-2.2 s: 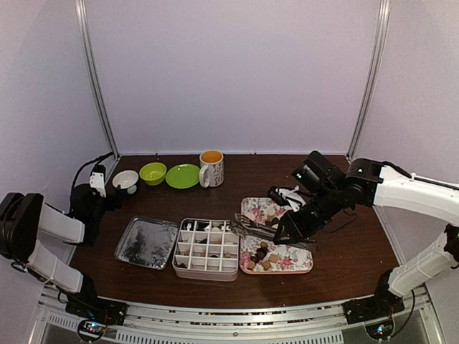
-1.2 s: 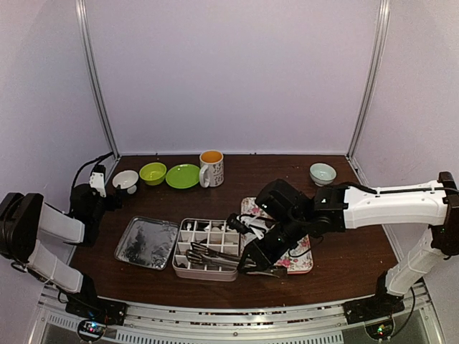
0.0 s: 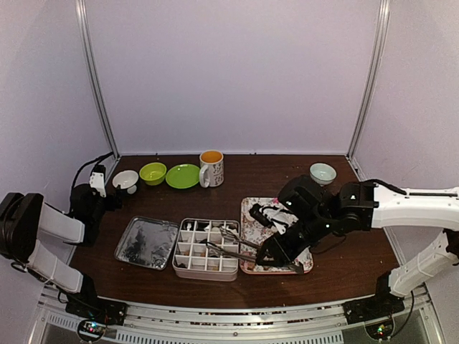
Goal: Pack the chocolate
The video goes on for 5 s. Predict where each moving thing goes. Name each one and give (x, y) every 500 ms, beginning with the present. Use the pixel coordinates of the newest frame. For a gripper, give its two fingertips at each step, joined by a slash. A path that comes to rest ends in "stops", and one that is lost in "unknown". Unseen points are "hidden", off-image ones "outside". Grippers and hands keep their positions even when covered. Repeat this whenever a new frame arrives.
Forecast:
metal tongs: (251, 253) (287, 244) (297, 243) (292, 243) (291, 242) (292, 238) (298, 227) (297, 214) (297, 206) (305, 216) (308, 229)
robot's right gripper: (257, 261)/(266, 255) (298, 236)/(308, 233) (294, 258)/(306, 254) (287, 254)/(303, 250) (283, 251)/(299, 249) (288, 244)/(298, 244) (295, 232)/(305, 232) (292, 220)/(301, 218) (292, 214)/(302, 209) (309, 234)/(318, 232) (303, 236)/(314, 235)

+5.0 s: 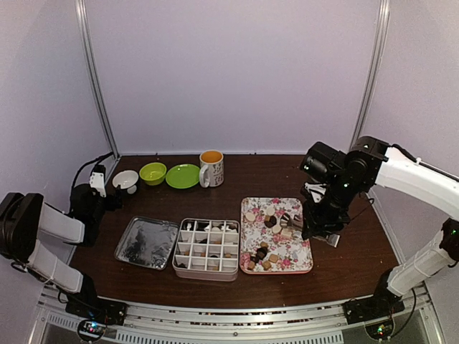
metal tongs: (308, 230) (303, 226) (299, 230) (299, 233) (297, 238) (295, 239) (290, 231) (273, 230) (260, 246) (260, 252) (273, 246)
square white chocolate: (285, 225) (287, 231) (286, 242) (285, 238) (285, 231) (284, 232) (276, 228) (247, 231) (230, 253) (229, 262) (230, 265)
robot's right gripper: (304, 237)/(315, 236) (294, 232)/(307, 232) (292, 234)/(307, 233) (292, 244)/(309, 242) (289, 248)/(305, 246) (290, 250)/(304, 249) (282, 233)/(293, 234) (262, 235)/(272, 238) (252, 253)/(262, 254) (255, 260)/(267, 260) (254, 260)/(267, 260)

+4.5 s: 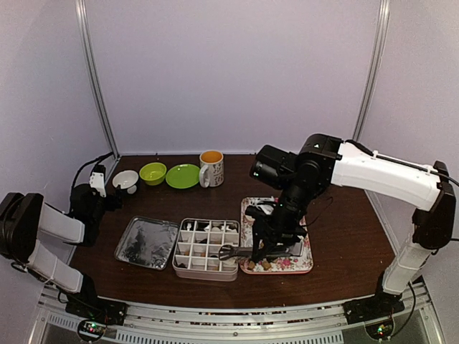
metal tongs: (260, 252) (273, 246) (286, 240) (286, 238) (283, 236) (282, 235) (281, 234) (275, 233) (270, 233) (267, 235) (266, 237)
round caramel chocolate: hidden hidden (264, 245) (264, 245) (264, 245) (265, 243) (266, 240) (259, 242) (252, 245) stops
robot's right gripper: (255, 260)/(267, 260) (254, 260)/(267, 260) (279, 248)/(294, 249) (278, 249)/(293, 250) (274, 243)/(288, 244) (275, 248)/(289, 247) (275, 244)/(284, 243) (272, 237)/(284, 236) (263, 240)/(276, 238) (263, 247)/(276, 244) (263, 247)/(275, 245)

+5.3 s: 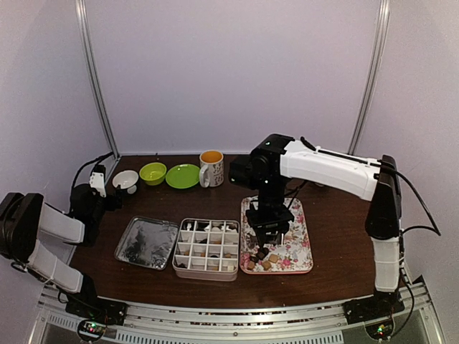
metal tongs: (266, 239) (267, 241) (267, 243) (268, 242) (269, 239) (270, 230) (263, 217) (261, 217) (263, 218) (263, 222) (266, 215)
round caramel chocolate: (252, 244) (253, 242) (253, 242) (254, 242) (253, 239) (249, 228) stops
robot's right gripper: (262, 246)/(274, 244) (264, 249)/(277, 246) (265, 250)/(278, 248) (267, 250)/(277, 248) (267, 244)/(276, 243) (265, 239)/(276, 238) (260, 220)/(273, 220) (258, 223)/(271, 221) (261, 225)/(273, 223) (260, 228)/(270, 226) (263, 221)/(271, 220)

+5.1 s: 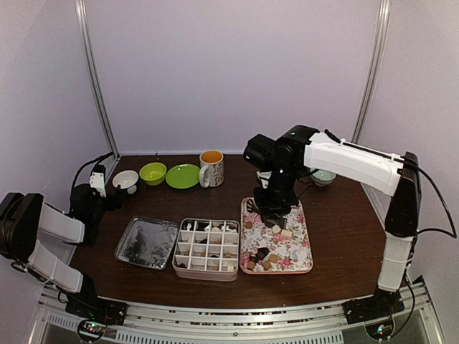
metal tongs: (266, 214) (251, 226) (234, 242) (229, 251) (242, 235) (275, 214) (291, 214) (289, 224) (290, 235) stops
robot's right gripper: (264, 219)/(272, 219) (247, 233)/(254, 233) (232, 258)/(239, 257) (226, 260)/(237, 258) (229, 249)/(239, 248) (281, 218)/(291, 218) (287, 218)/(298, 218) (287, 232)/(302, 231) (281, 242)/(304, 239) (282, 209)/(304, 205) (281, 186)/(302, 183)

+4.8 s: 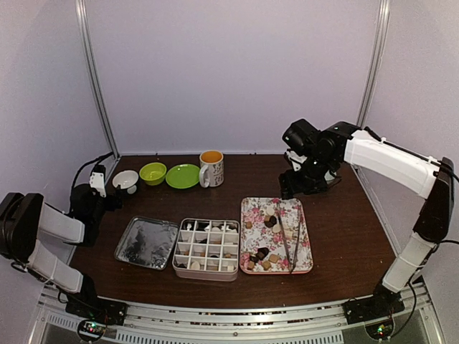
silver tin lid: (146, 243) (146, 243) (146, 243) (146, 243) (146, 243) (146, 243) (146, 243) (146, 243) (150, 237) (147, 226) (139, 212)
robot's left gripper: (95, 184)/(119, 186) (95, 184)/(119, 186) (95, 184)/(119, 186) (91, 184)/(116, 185) (93, 188)/(115, 184) (112, 224)/(126, 222) (116, 232)/(126, 231) (119, 240)/(125, 240) (124, 238)/(125, 238) (119, 224)/(120, 224) (110, 211)/(110, 211)
robot's right gripper: (283, 196)/(306, 192) (285, 185)/(306, 182) (291, 179)/(312, 175) (291, 186)/(311, 180) (290, 186)/(311, 180) (291, 189)/(311, 184) (291, 189)/(312, 184) (291, 189)/(312, 184) (292, 188)/(313, 183) (294, 189)/(314, 184) (300, 183)/(321, 179)

